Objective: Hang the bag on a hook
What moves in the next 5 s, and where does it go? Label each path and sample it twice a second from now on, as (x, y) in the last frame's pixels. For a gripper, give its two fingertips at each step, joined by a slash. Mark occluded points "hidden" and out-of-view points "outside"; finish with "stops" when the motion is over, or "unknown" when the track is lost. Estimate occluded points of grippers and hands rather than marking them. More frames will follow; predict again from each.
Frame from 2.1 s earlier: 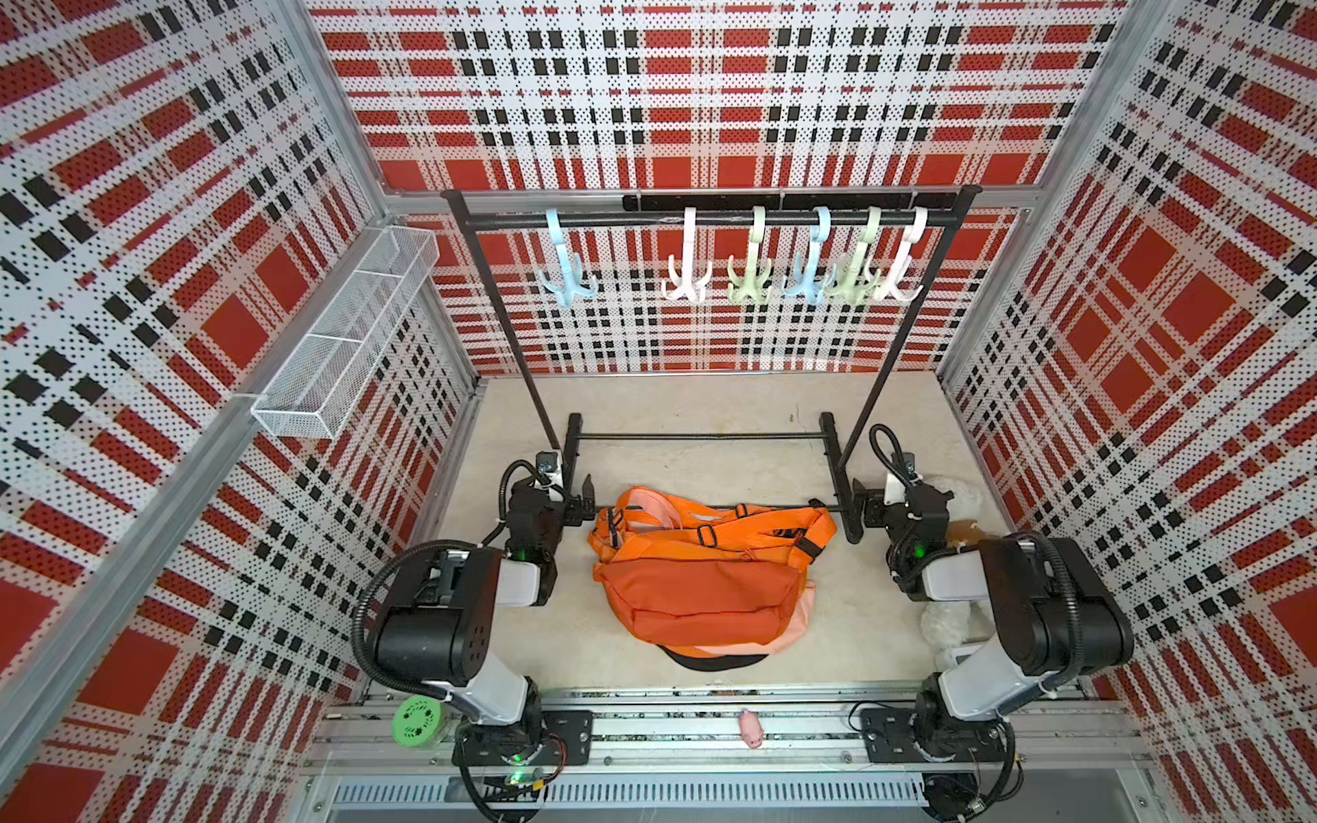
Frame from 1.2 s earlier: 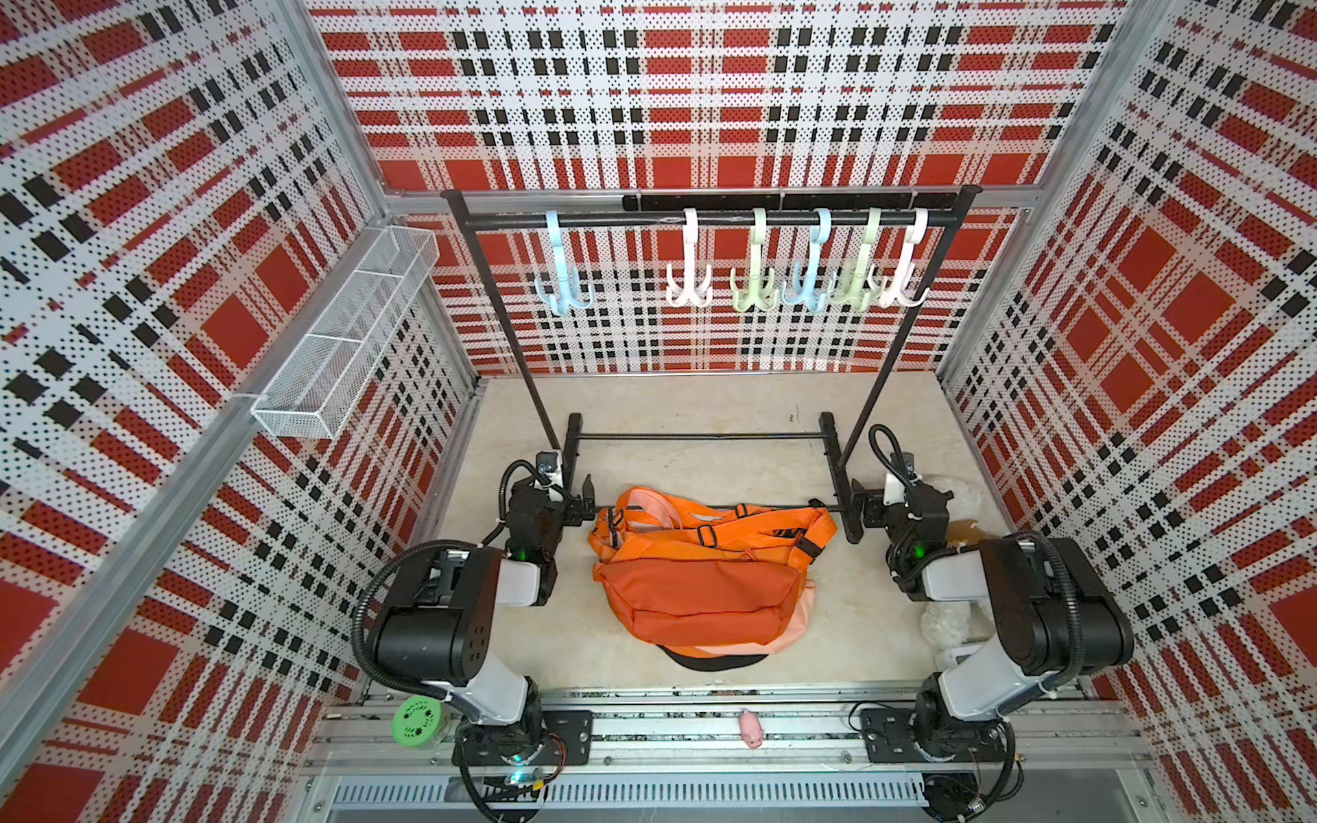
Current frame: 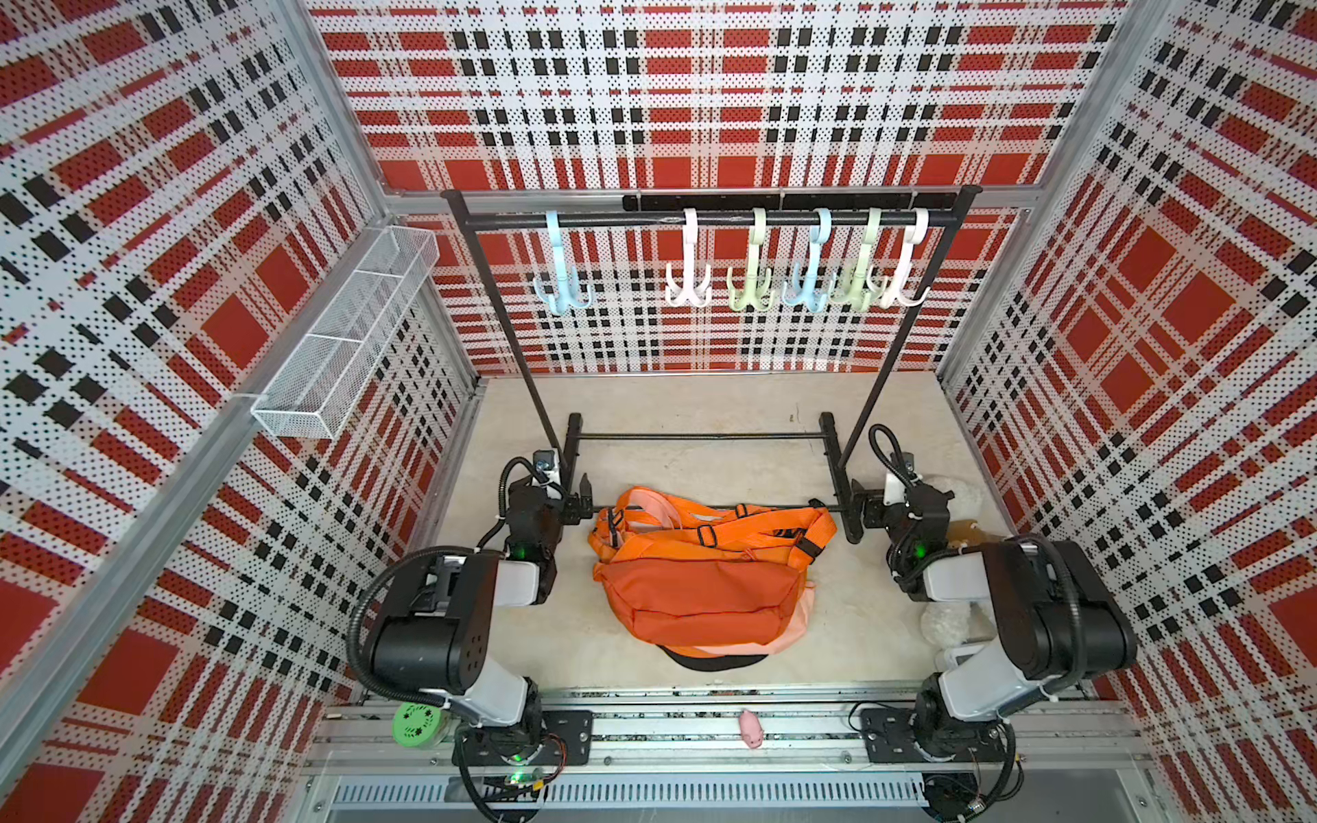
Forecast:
red-orange sling bag: (704, 586) (704, 586) (704, 586) (704, 584) (703, 563) (707, 519) (721, 494) (717, 491) (705, 490) (687, 477) (700, 488)
robot's left gripper: (535, 475)/(585, 476) (475, 439)/(529, 416) (540, 511)/(597, 502) (537, 552)/(586, 540) (539, 553)/(585, 540) (581, 525)/(616, 520) (704, 521)/(754, 534) (707, 497)/(756, 498) (732, 483)/(739, 483) (699, 459)/(702, 459) (709, 493)/(709, 498)
robot's right gripper: (854, 481)/(904, 479) (857, 451)/(904, 464) (758, 538)/(804, 508) (709, 645)/(741, 590) (713, 607)/(715, 604) (744, 538)/(747, 535) (753, 523)/(756, 521) (743, 527)/(746, 525) (733, 529)/(750, 519) (795, 521)/(839, 486) (809, 468)/(853, 442)

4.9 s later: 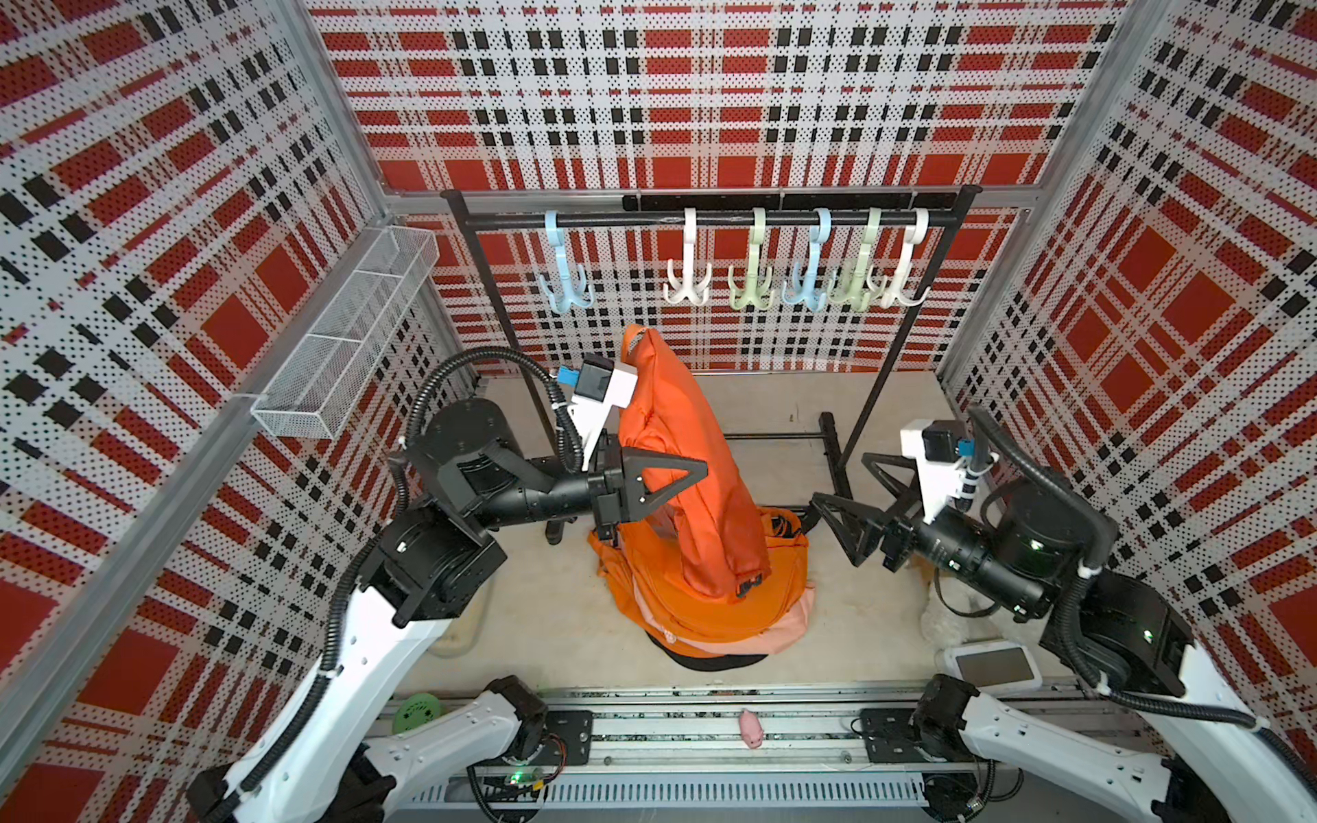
red-orange sling bag: (694, 469) (718, 541) (733, 570) (721, 570) (712, 572) (727, 578) (725, 580) (723, 567) (816, 499) (855, 443) (875, 414)
robot's left gripper: (703, 467)/(704, 471) (719, 558)/(717, 564) (729, 594)/(725, 601) (728, 592)/(724, 599) (686, 578)/(682, 585) (721, 592)/(715, 599) (715, 595)/(709, 602) (691, 579)/(686, 585) (814, 515)/(814, 519) (850, 459)/(852, 462) (887, 444)/(889, 448)
robot's right gripper: (810, 494)/(858, 458) (788, 491)/(800, 459) (738, 524)/(739, 474) (725, 510)/(724, 507) (770, 500)/(771, 464) (725, 550)/(715, 496) (696, 512)/(696, 510) (807, 445)/(808, 443) (902, 389)/(905, 388) (935, 312)/(937, 313) (930, 286)/(932, 286)

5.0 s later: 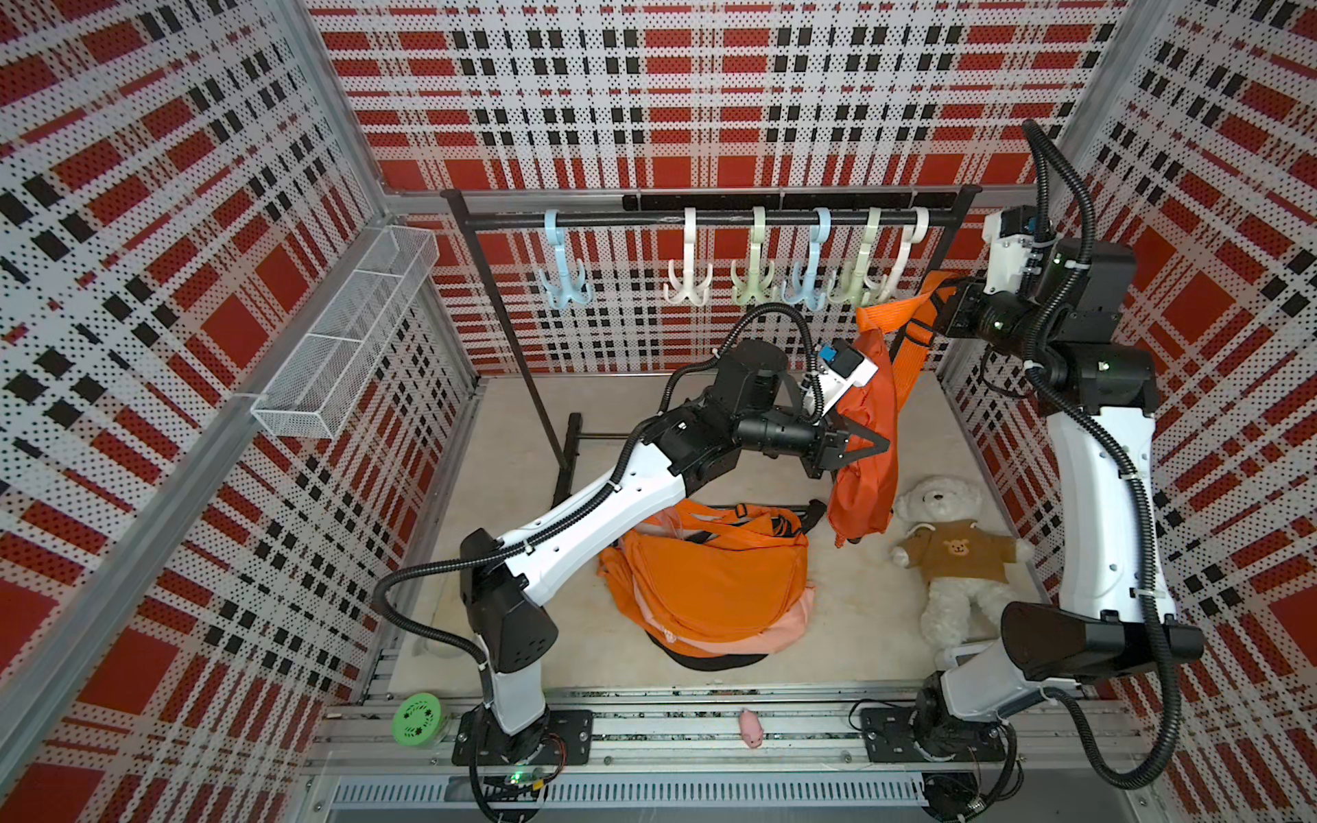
red-orange sling bag: (875, 414) (874, 417) (871, 412) (864, 405) (862, 400) (850, 391) (855, 392) (872, 406) (871, 402) (861, 395) (850, 407)
robot's left gripper: (887, 444)/(889, 448) (889, 450)/(892, 454) (886, 440)/(889, 443) (874, 426)/(878, 429) (875, 421)/(879, 425) (861, 413)/(865, 416) (876, 425)/(880, 428) (882, 432)/(887, 435) (875, 423)/(880, 426) (868, 418)/(873, 420) (862, 436)/(866, 438)
robot's right gripper: (930, 286)/(932, 286) (924, 292)/(931, 292) (911, 291)/(929, 291) (927, 297)/(929, 297) (932, 295)/(934, 295) (902, 303)/(904, 303) (974, 295)/(976, 295) (944, 297)/(946, 298) (939, 291)/(942, 291) (922, 294)/(924, 294) (899, 302)/(922, 302)

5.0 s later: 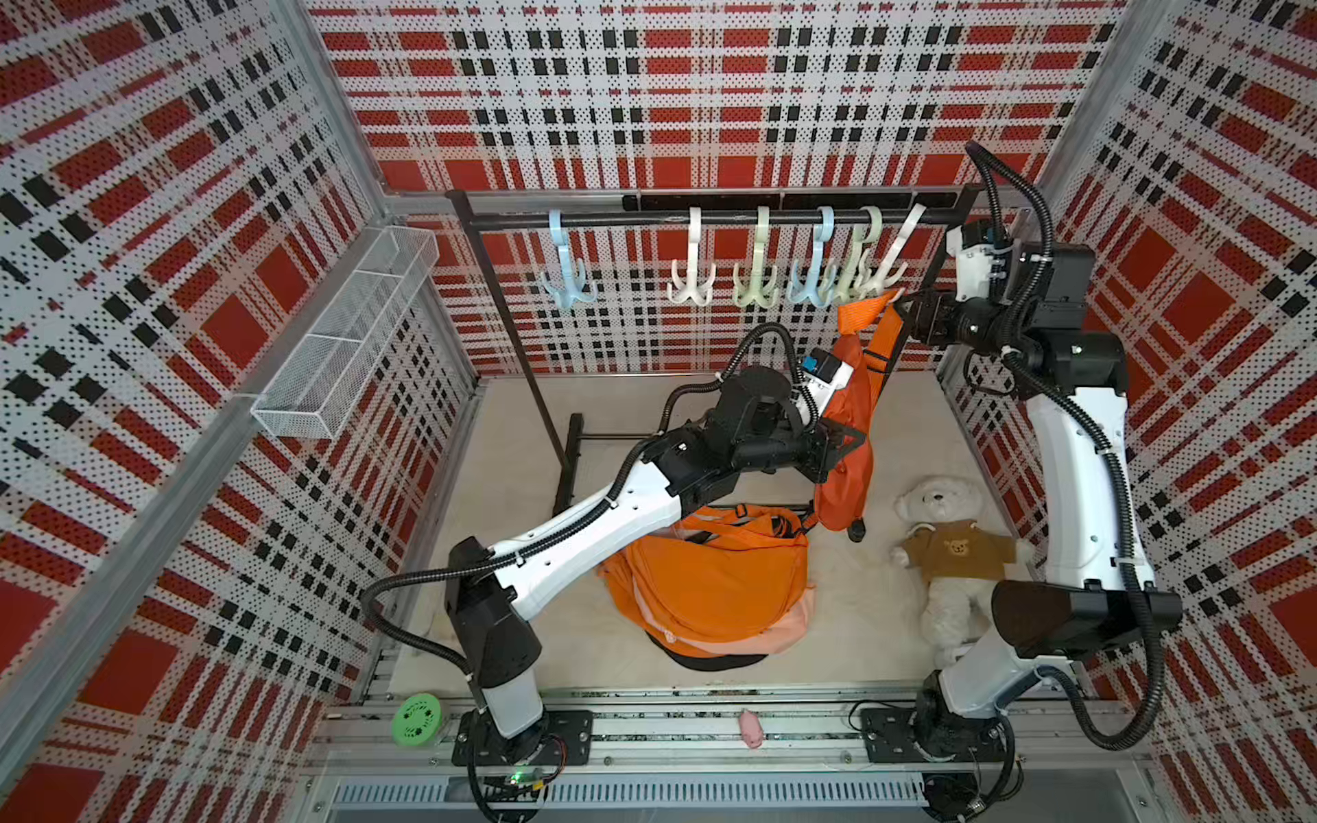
red-orange sling bag: (850, 407) (850, 420) (856, 411) (846, 405) (848, 411) (851, 408) (849, 412) (852, 413) (915, 431) (903, 426) (886, 419)
robot's left gripper: (862, 436)/(866, 438) (863, 454)/(868, 457) (846, 436)/(896, 464) (770, 433)/(823, 462) (642, 480)/(690, 489) (606, 514)/(651, 515) (596, 519)/(641, 521) (594, 517)/(639, 519) (600, 512)/(645, 514) (605, 511)/(650, 514) (608, 525)/(652, 529)
robot's right gripper: (899, 302)/(922, 301) (916, 314)/(969, 316) (911, 341)/(969, 343) (872, 410)/(920, 411) (798, 495)/(845, 469) (772, 527)/(817, 496) (874, 387)/(937, 389) (868, 410)/(883, 411) (963, 422)/(966, 423) (925, 426)/(967, 434) (845, 466)/(907, 456)

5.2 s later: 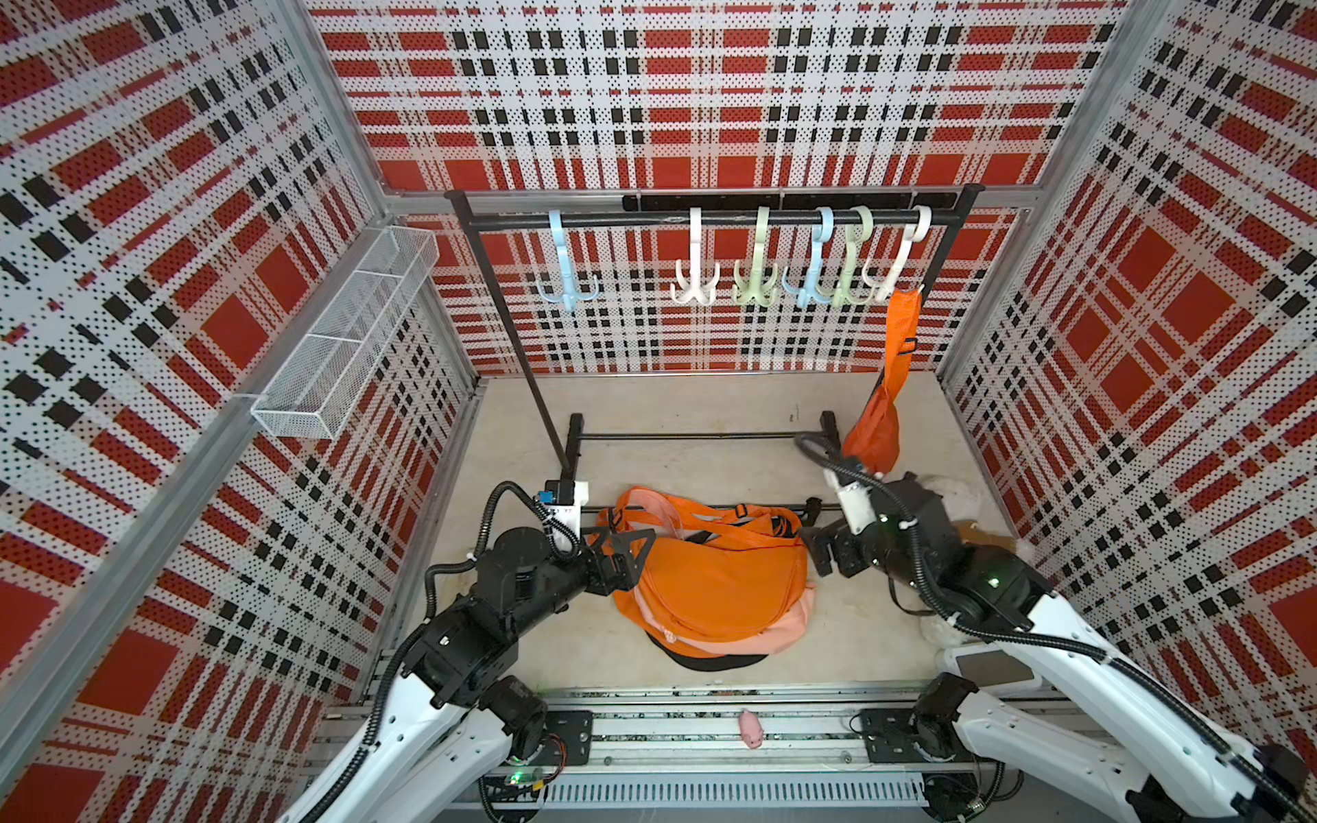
bright orange sling bag: (712, 570) (712, 570) (712, 574) (720, 556) (726, 514) (729, 496) (732, 487) (728, 501) (723, 518) (719, 529) (731, 528)
robot's left gripper: (609, 529)/(654, 534) (588, 548)/(628, 540) (584, 555)/(623, 548) (586, 555)/(624, 548) (628, 541)/(669, 548) (714, 510)/(760, 519) (725, 494)/(730, 494) (689, 490)/(692, 493) (674, 530)/(675, 536) (663, 542)/(664, 548) (659, 556)/(660, 562)
robot's right gripper: (798, 532)/(850, 505) (726, 622)/(755, 579) (717, 616)/(742, 577) (719, 640)/(729, 617) (740, 566)/(742, 564) (737, 555)/(738, 553) (743, 562)/(772, 532) (831, 519)/(885, 477) (803, 499)/(857, 447) (736, 445)/(782, 405) (817, 386)/(843, 371)

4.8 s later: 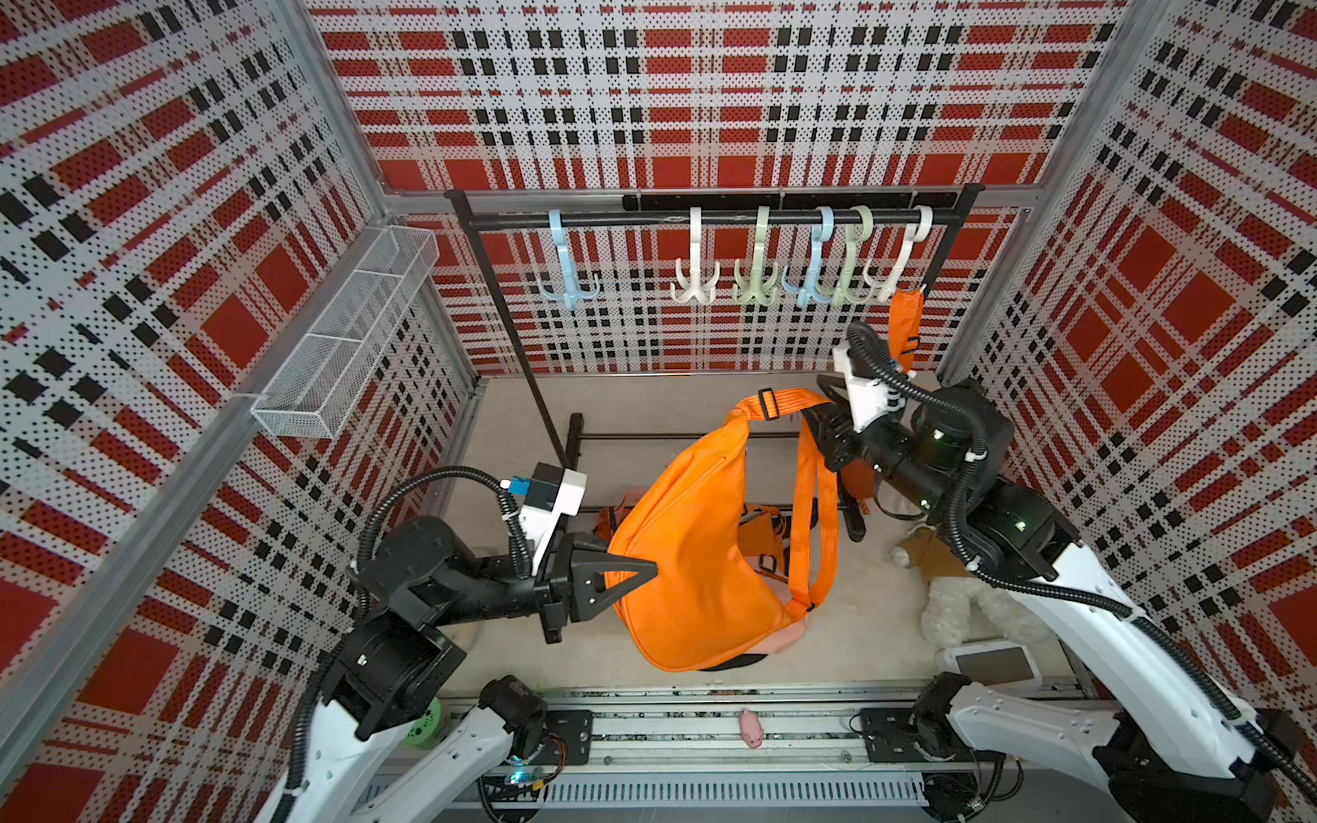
bright orange sling bag: (716, 539) (761, 507) (786, 449) (791, 431) (789, 424) (796, 419) (805, 423) (805, 427) (808, 442) (805, 445) (798, 446)
robot's left gripper: (655, 560)/(655, 566) (701, 522)/(703, 526) (744, 469)/(747, 472) (750, 449)/(754, 451) (748, 443)/(752, 446) (762, 440)/(766, 442) (778, 453)/(782, 456) (780, 454)/(784, 456) (785, 466)/(790, 468) (787, 472)/(791, 473) (791, 493)/(830, 510)
robot's right gripper: (792, 395)/(814, 381) (876, 375)/(905, 365) (901, 312)/(925, 306) (869, 314)/(880, 312) (866, 299)/(876, 298) (863, 292)/(865, 292) (858, 295)/(861, 295) (852, 304)/(854, 304) (852, 315)/(869, 312) (856, 331)/(894, 324) (847, 380)/(907, 369)

